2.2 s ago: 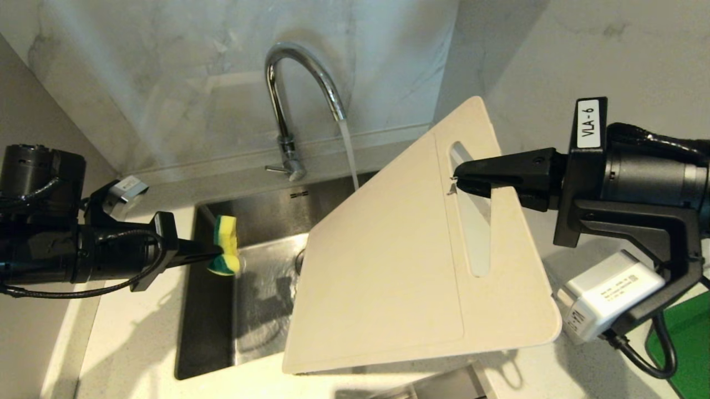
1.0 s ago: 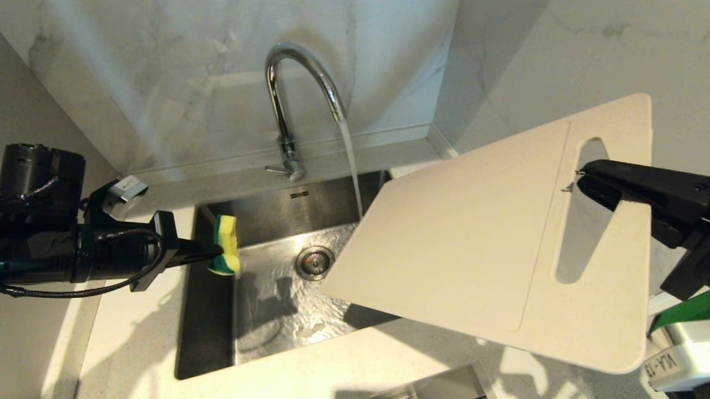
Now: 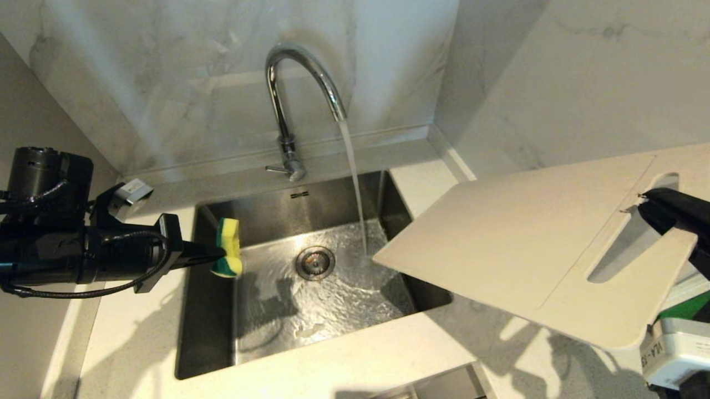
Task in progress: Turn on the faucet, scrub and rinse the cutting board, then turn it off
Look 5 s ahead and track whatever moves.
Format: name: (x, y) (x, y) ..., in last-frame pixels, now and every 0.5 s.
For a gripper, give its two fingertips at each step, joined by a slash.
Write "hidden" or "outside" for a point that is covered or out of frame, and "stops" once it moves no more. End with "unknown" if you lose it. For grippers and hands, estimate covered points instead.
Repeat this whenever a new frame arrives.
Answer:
beige cutting board: (556, 242) (558, 254) (560, 264) (553, 271) (539, 284) (524, 296) (510, 304) (496, 311) (482, 314) (468, 315) (458, 315)
yellow and green sponge: (227, 248) (228, 249) (229, 249) (229, 249) (232, 251) (236, 252) (237, 249) (238, 246) (241, 247) (245, 250) (247, 252)
robot's left gripper: (219, 257)/(219, 256) (219, 257)/(220, 257) (220, 259)/(220, 258) (220, 259)/(220, 258) (223, 260)/(223, 259) (227, 263)/(228, 262) (229, 261)/(229, 260) (231, 256)/(232, 256) (234, 253)/(234, 252) (239, 257)/(239, 256) (239, 259)/(240, 259)
robot's right gripper: (645, 206)/(648, 199) (636, 229)/(638, 222) (626, 239)/(628, 232) (627, 254)/(629, 247) (621, 276)/(622, 271) (608, 316)/(608, 312) (598, 357)/(598, 353) (581, 378)/(580, 372) (554, 398)/(551, 391) outside outside/(500, 398)

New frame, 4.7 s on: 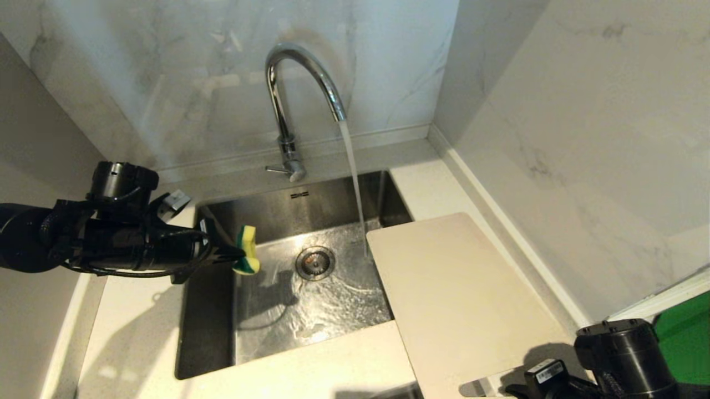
beige cutting board: (464, 315) (455, 315) (446, 316) (442, 317) stops
robot's right gripper: outside outside outside outside outside outside outside outside outside/(467, 395) outside/(468, 357) (457, 337)/(476, 260)

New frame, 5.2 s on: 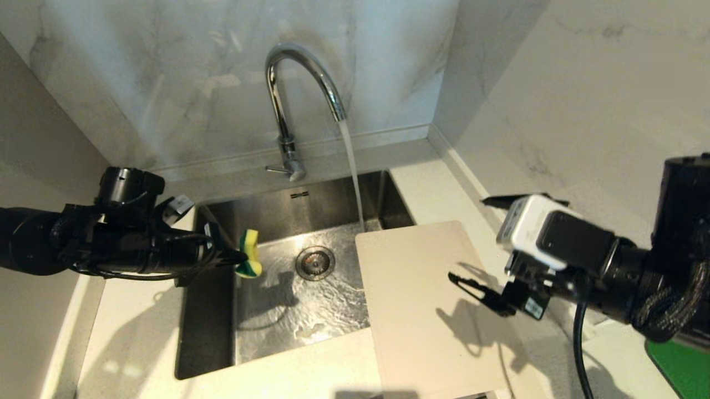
yellow and green sponge: (247, 254) (248, 251) (251, 253) (253, 255) (255, 259) (257, 262) (259, 263) (261, 266) stops
robot's left gripper: (241, 260)/(242, 260) (242, 258)/(242, 257) (243, 258)/(243, 257) (245, 262)/(246, 261) (249, 266)/(249, 266) (249, 269)/(250, 269) (253, 271)/(253, 270) (254, 273)/(255, 273) stops
robot's right gripper: (454, 280)/(487, 209) (476, 113)/(524, 81) outside outside outside outside outside outside outside outside outside

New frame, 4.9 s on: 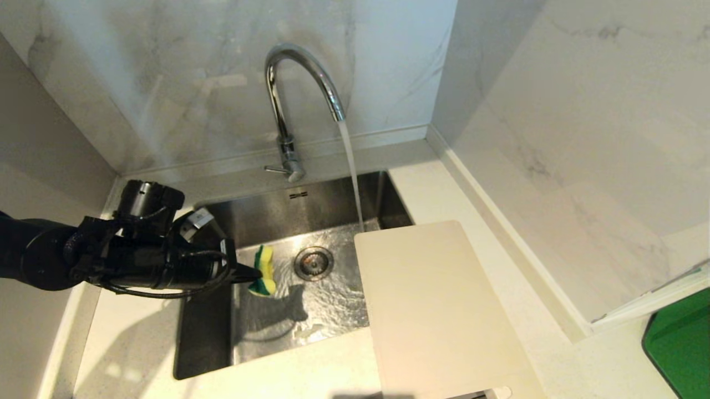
beige cutting board: (439, 318) (448, 316) (454, 314) (458, 313) (455, 313) stops
yellow and green sponge: (262, 270) (254, 261) (250, 256) (248, 251) (249, 246) (242, 248) (196, 265) (165, 284) (150, 297) stops
chrome faucet handle: (285, 170) (289, 165) (291, 160) stops
robot's left gripper: (256, 278)/(257, 277) (248, 265)/(249, 265) (239, 257)/(239, 257) (239, 256)/(240, 256) (245, 253)/(245, 252) (237, 253)/(238, 253) (186, 268)/(187, 268) (152, 283)/(154, 283) (143, 298)/(144, 298) (144, 300)/(145, 300) (121, 300)/(163, 293)

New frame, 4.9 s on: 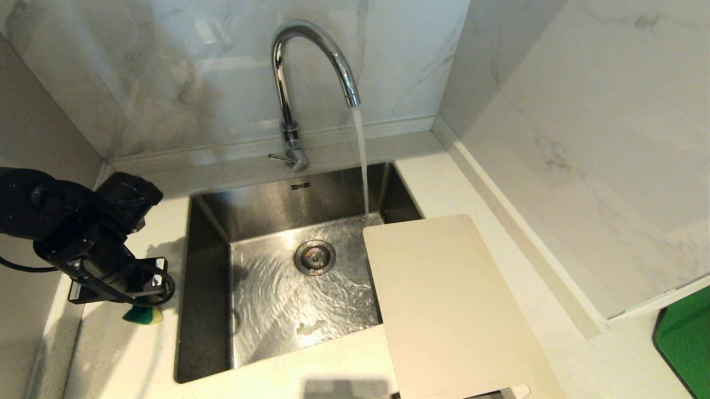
beige cutting board: (453, 314) (448, 313) (443, 313) (442, 313) (437, 313) (435, 314) (433, 314) (430, 315) stops
chrome faucet handle: (290, 158) (287, 161) (285, 163) (284, 164) (282, 166) (282, 166) (281, 168) stops
robot's left gripper: (124, 300)/(161, 294) (112, 296)/(171, 286) (109, 293)/(176, 281) (108, 290)/(179, 277) (109, 288)/(181, 275) (109, 288)/(181, 275) (110, 289)/(182, 276) (111, 289)/(182, 276) (115, 281)/(186, 267) (129, 266)/(197, 253) (141, 263)/(198, 253)

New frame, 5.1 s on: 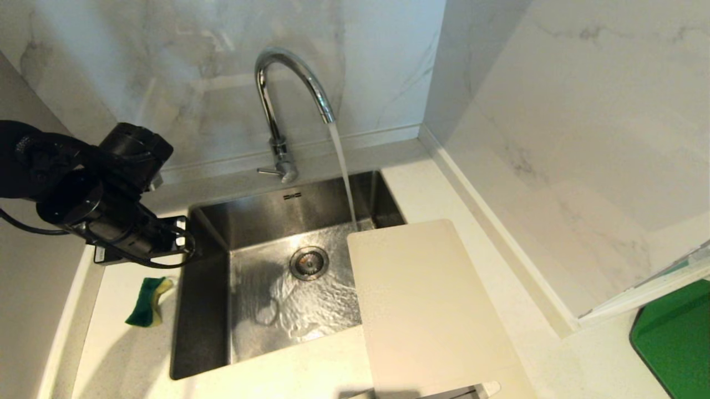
robot's left gripper: (146, 261)/(196, 252) (212, 231)/(213, 230) (254, 190)/(255, 190) (277, 173)/(278, 172) (276, 175)/(277, 175) (270, 166)/(270, 166) (261, 163)/(261, 163) (252, 163)/(253, 163) (252, 165)/(253, 165) (243, 165)/(244, 164) (181, 152)/(182, 152)

